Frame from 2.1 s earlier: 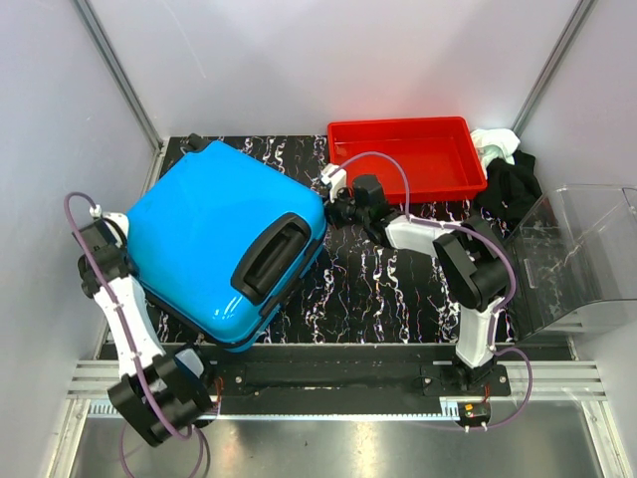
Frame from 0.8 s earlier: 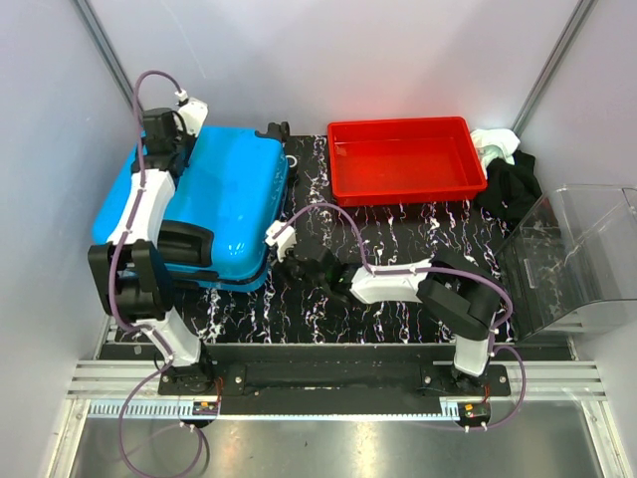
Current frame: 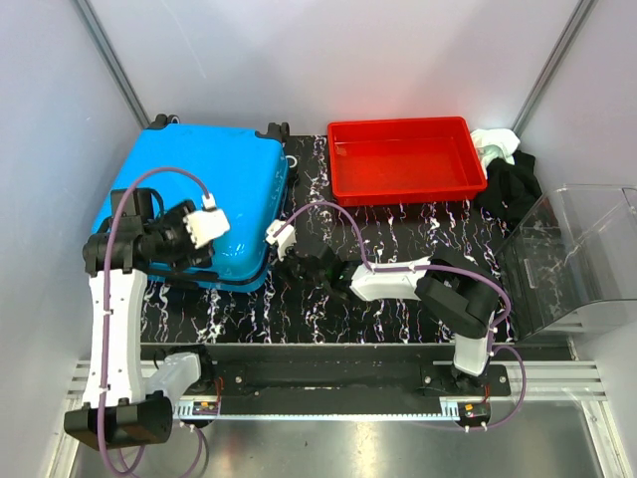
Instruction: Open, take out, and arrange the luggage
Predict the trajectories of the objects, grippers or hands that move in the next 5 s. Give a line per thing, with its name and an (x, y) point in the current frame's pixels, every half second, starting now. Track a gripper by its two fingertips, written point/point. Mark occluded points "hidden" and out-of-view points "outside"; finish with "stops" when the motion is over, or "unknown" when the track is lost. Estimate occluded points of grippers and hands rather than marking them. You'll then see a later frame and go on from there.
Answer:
robot's left gripper: (187, 229)/(198, 256) (190, 247)/(193, 272) (188, 256)/(188, 266) (188, 250)/(190, 263) (192, 253)/(195, 266) (190, 253)/(192, 264) (191, 252)/(193, 263) (166, 240)/(187, 270) (115, 267)/(152, 269) (83, 296)/(116, 287) (77, 255)/(109, 250)
robot's right gripper: (270, 269)/(270, 269) (270, 269)/(270, 269) (270, 269)/(270, 269) (275, 254)/(275, 254) (285, 220)/(285, 220) (288, 181)/(288, 181) (280, 161)/(280, 161) (280, 165)/(280, 165) (282, 167)/(282, 167) (283, 168)/(283, 168) (295, 174)/(295, 174)

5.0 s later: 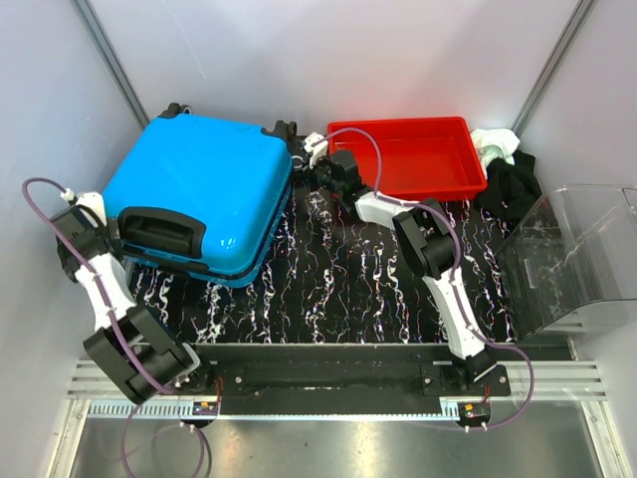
blue hard-shell suitcase: (199, 197) (202, 196) (191, 202) (190, 203) (190, 203) (186, 210) (181, 224) (177, 236) (173, 245) (170, 253) (174, 256)
robot's left gripper: (78, 259)/(109, 254) (72, 219)/(106, 217) (176, 183)/(210, 196) (277, 149)/(305, 168) (290, 164)/(307, 178) (291, 179)/(308, 194) (293, 208)/(308, 226) (291, 238)/(303, 258) (286, 261)/(292, 285) (278, 289)/(276, 316) (270, 295)/(264, 315)
robot's right gripper: (293, 174)/(293, 174) (300, 190)/(300, 190) (293, 206)/(293, 206) (294, 211)/(294, 211) (294, 212)/(294, 212) (292, 224)/(292, 224) (289, 253)/(289, 253) (285, 282)/(285, 282) (287, 283)/(287, 283) (277, 267)/(277, 267) (281, 220)/(281, 220)

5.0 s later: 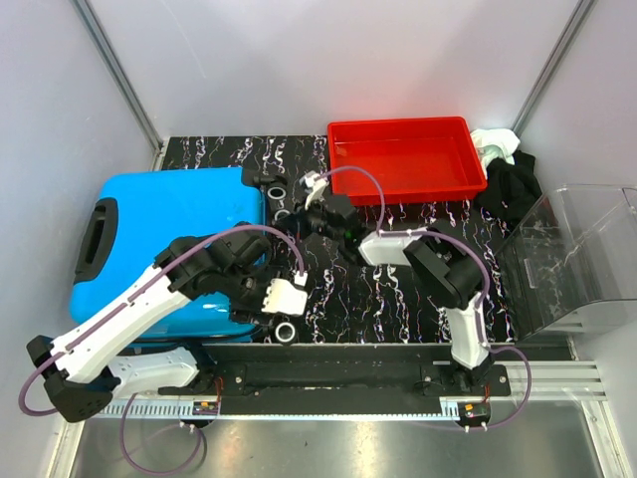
blue hard-shell suitcase: (173, 257) (179, 251) (179, 245) (183, 238) (188, 231) (192, 224) (203, 211) (214, 197) (214, 197) (214, 197) (209, 198)
robot's left gripper: (269, 293)/(262, 319) (267, 308)/(267, 308) (231, 262)/(231, 262) (102, 270)/(102, 270) (82, 331)/(82, 331) (84, 284)/(84, 284) (99, 231)/(99, 231) (115, 220)/(125, 223) (239, 223)/(245, 230) (290, 226)/(292, 231) (266, 243)/(267, 247)
robot's right gripper: (280, 222)/(280, 222) (276, 202)/(276, 202) (276, 199)/(276, 199) (277, 200)/(277, 200) (277, 200)/(277, 200) (286, 197)/(286, 197) (302, 189)/(302, 189) (304, 186)/(304, 186) (304, 187)/(304, 187) (305, 187)/(305, 187) (299, 196)/(299, 196)

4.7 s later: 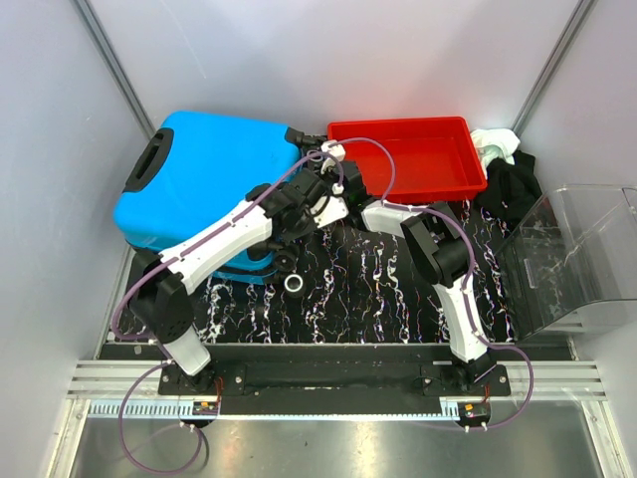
blue hard-shell suitcase: (214, 197) (205, 198) (196, 199) (191, 199) (191, 199) (191, 199) (188, 206) (185, 215) (183, 222) (181, 227) (180, 229)
robot's left gripper: (285, 228)/(286, 232) (243, 264)/(243, 267) (227, 250)/(231, 265) (290, 174)/(298, 205) (297, 164)/(292, 196) (301, 177)/(295, 195) (299, 178)/(294, 193) (297, 201)/(291, 217) (293, 220)/(285, 236) (284, 231)/(276, 247) (282, 234)/(273, 250)
robot's right gripper: (305, 187)/(305, 187) (292, 209)/(292, 209) (287, 221)/(287, 221) (287, 221)/(287, 221) (288, 222)/(288, 222) (289, 223)/(289, 223) (293, 221)/(293, 221) (296, 238)/(296, 238) (296, 247)/(296, 247) (314, 241)/(314, 241) (307, 255)/(317, 247)

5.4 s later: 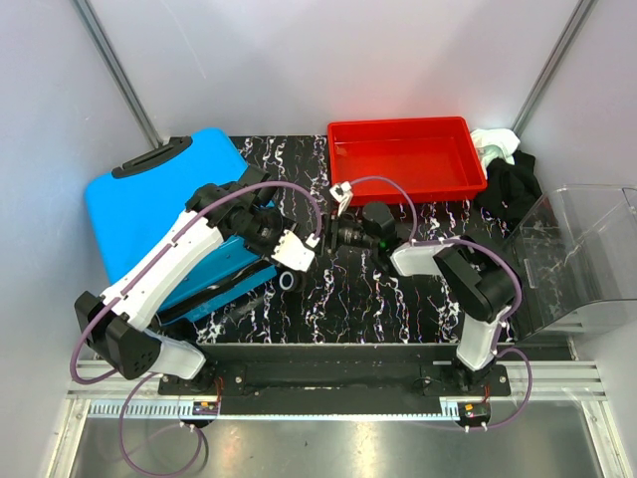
blue hard-shell suitcase: (180, 229) (180, 229) (180, 229) (184, 228) (192, 225) (197, 222) (197, 221) (183, 228) stops
robot's left gripper: (281, 234)/(273, 250) (281, 234)/(273, 251) (281, 234)/(272, 250) (281, 233)/(273, 250) (276, 241)/(270, 256) (270, 251)/(267, 261) (295, 219)/(285, 257) (302, 223)/(285, 257) (290, 231)/(276, 250) (290, 232)/(278, 245) (289, 239)/(281, 252)
robot's right gripper: (295, 251)/(303, 244) (284, 263)/(289, 262) (279, 267)/(282, 267) (282, 263)/(282, 263) (299, 251)/(299, 251) (312, 238)/(312, 238) (307, 240)/(307, 240) (291, 252)/(291, 252) (292, 252)/(292, 252) (297, 250)/(297, 250) (302, 238)/(302, 238)

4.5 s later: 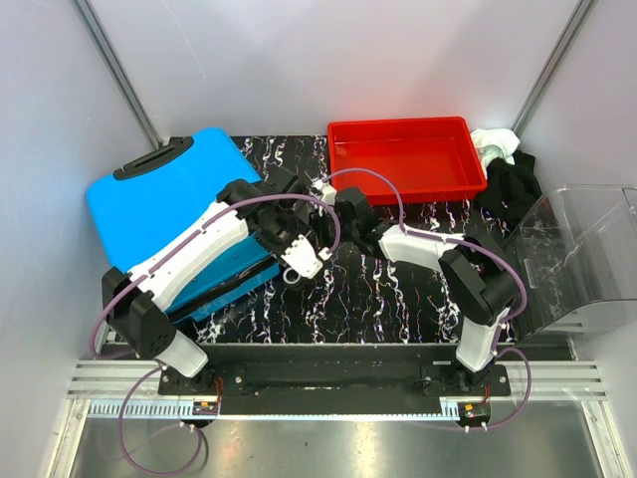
robot's left gripper: (290, 231)/(278, 245) (285, 248)/(283, 250) (280, 254)/(279, 255) (285, 208)/(279, 245) (292, 208)/(279, 241) (290, 219)/(278, 238) (292, 226)/(280, 245) (293, 234)/(280, 254) (292, 237)/(278, 257) (290, 233)/(277, 253) (300, 198)/(296, 222)
robot's right gripper: (299, 249)/(299, 249) (303, 236)/(303, 236) (298, 217)/(298, 217) (297, 218)/(297, 218) (295, 225)/(295, 225) (295, 230)/(295, 230) (298, 235)/(298, 235) (298, 233)/(298, 233) (286, 218)/(286, 218) (281, 215)/(281, 215) (316, 199)/(339, 189)

